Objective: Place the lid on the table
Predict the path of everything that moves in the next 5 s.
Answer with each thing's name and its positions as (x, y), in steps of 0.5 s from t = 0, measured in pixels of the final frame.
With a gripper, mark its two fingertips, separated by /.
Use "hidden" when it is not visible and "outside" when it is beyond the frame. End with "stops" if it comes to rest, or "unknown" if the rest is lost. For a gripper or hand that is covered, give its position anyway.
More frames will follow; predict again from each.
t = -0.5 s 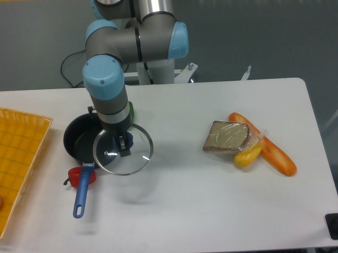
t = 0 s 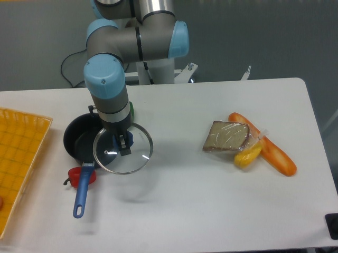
round glass lid with blue knob: (123, 148) (124, 150) (126, 152) (134, 155) (149, 159) (159, 167) (163, 173) (164, 176) (164, 177) stops
gripper: (125, 151)/(121, 134) (125, 151)/(121, 135) (126, 152)/(122, 136) (136, 160)/(131, 143) (153, 161)/(147, 145) (163, 170)/(156, 154) (167, 176)/(160, 161) (168, 179)/(161, 164) (168, 180)/(161, 165) (168, 182)/(161, 166) (168, 184)/(161, 168)

